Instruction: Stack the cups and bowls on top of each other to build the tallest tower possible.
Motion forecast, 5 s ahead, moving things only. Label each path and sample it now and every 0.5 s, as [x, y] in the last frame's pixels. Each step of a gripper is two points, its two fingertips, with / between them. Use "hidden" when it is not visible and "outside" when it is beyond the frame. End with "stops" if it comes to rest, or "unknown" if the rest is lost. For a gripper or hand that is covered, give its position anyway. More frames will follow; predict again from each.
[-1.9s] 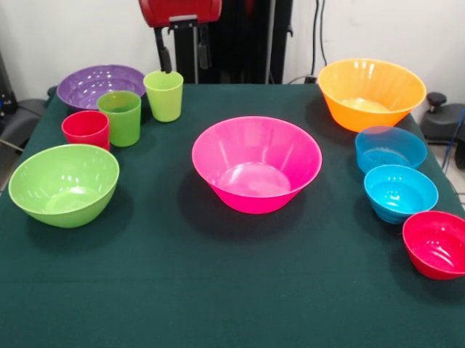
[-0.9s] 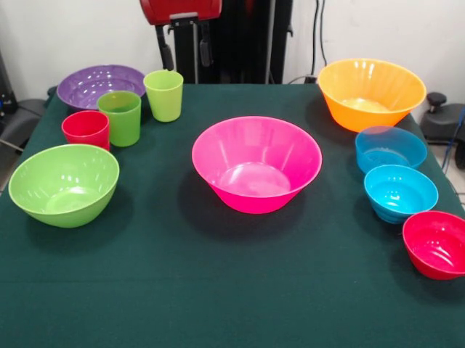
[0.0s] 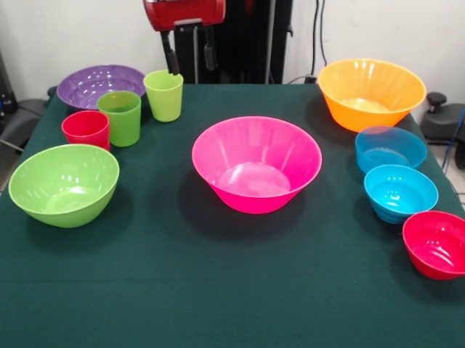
large pink bowl: [256, 164] [256, 164] [256, 164] [256, 164] [256, 164] [256, 164] [256, 164] [256, 163] [256, 162] [260, 158] [268, 158]
gripper: [212, 69]/[184, 73] [217, 74]/[191, 79] [221, 82]/[194, 87] [218, 88]/[192, 93] [223, 93]/[198, 98] [232, 104]/[208, 109] [236, 110]/[212, 115] [239, 114]/[217, 119] [240, 116]/[217, 120] [233, 117]/[211, 121] [229, 118]/[207, 122]

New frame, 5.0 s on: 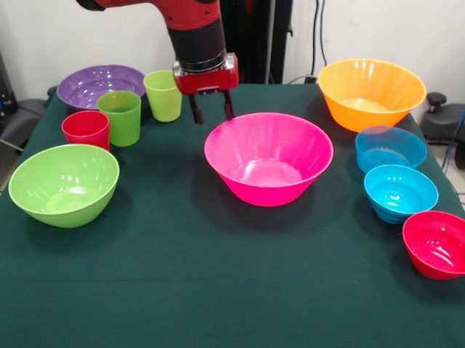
large pink bowl: [269, 158] [276, 156] stops
gripper: [229, 118]/[207, 122] [223, 123]/[200, 125] [213, 118]/[189, 120] [226, 116]/[201, 118] [248, 118]/[223, 121] [258, 127]/[233, 130] [250, 131]/[226, 133] [245, 130]/[221, 133] [240, 131]/[217, 132] [243, 137]/[221, 139] [246, 143]/[224, 145]

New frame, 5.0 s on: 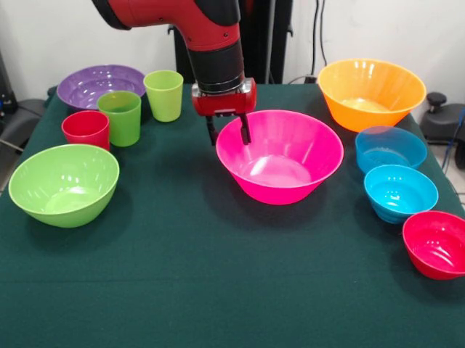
large pink bowl: [279, 156] [276, 154] [277, 153] [279, 150] [262, 140] [240, 133] [221, 130] [194, 132] [176, 135] [169, 138] [159, 145]
gripper: [246, 143]/[224, 145] [232, 146]/[231, 146] [232, 145]/[231, 145] [233, 139]/[232, 139] [216, 125]/[215, 125] [197, 113]/[197, 113] [186, 102]/[186, 102] [160, 98]/[160, 98] [140, 95]/[140, 95] [134, 96]/[134, 96] [117, 110]/[117, 110]

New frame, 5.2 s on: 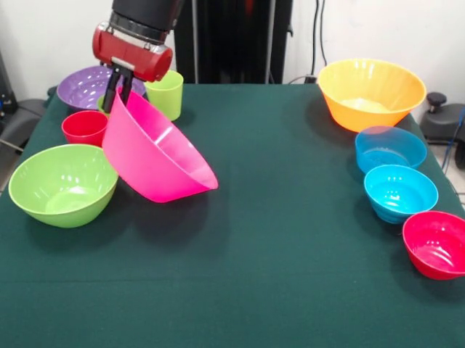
large pink bowl: [155, 148] [180, 151] [208, 154] [232, 153] [254, 148] [275, 146] [287, 146] [283, 146] [276, 144] [276, 142] [270, 142]
gripper: [115, 115]/[115, 115] [139, 122]/[139, 122] [171, 128]/[171, 128] [182, 130]/[182, 130] [203, 129]/[203, 129] [232, 129]/[232, 129] [244, 130]/[244, 130] [237, 129]/[237, 129] [231, 129]/[231, 129] [229, 128]/[229, 128] [223, 128]/[223, 128]

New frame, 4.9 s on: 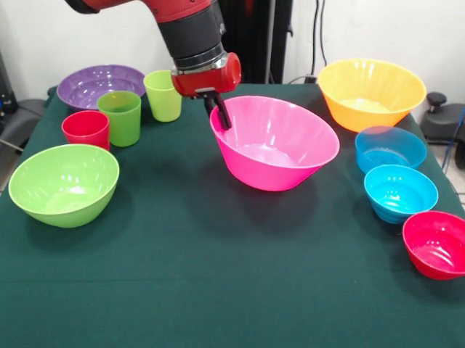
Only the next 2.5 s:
large pink bowl: [272, 142] [261, 142] [253, 148] [248, 164] stops
gripper: [225, 128]/[225, 128] [213, 128]/[213, 128] [206, 130]/[205, 130] [217, 131]/[195, 134] [216, 131]/[193, 133] [184, 115]/[160, 117]

